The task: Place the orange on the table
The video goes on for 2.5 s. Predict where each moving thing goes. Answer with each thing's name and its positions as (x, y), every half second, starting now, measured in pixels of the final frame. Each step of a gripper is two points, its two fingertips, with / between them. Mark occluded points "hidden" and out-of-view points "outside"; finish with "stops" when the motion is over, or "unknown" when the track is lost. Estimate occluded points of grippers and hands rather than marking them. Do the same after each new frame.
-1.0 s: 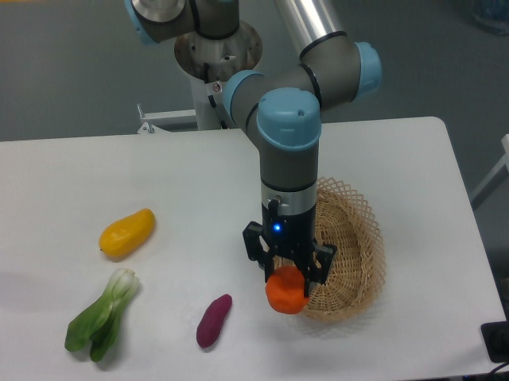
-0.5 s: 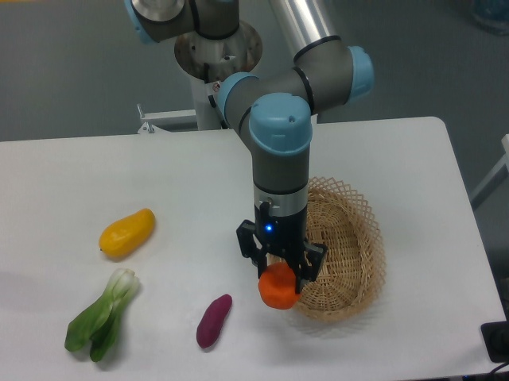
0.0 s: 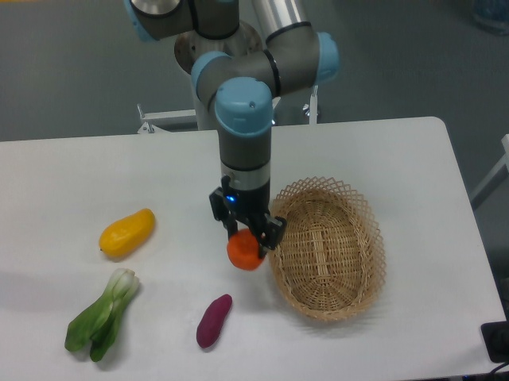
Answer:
orange: (246, 249) (217, 230) (200, 223) (197, 226) (202, 227) (204, 225)
gripper: (260, 255)/(237, 242) (231, 230)/(213, 215) (210, 226)/(195, 210) (210, 233)/(190, 211) (220, 243)/(193, 215) (258, 239)/(226, 211)

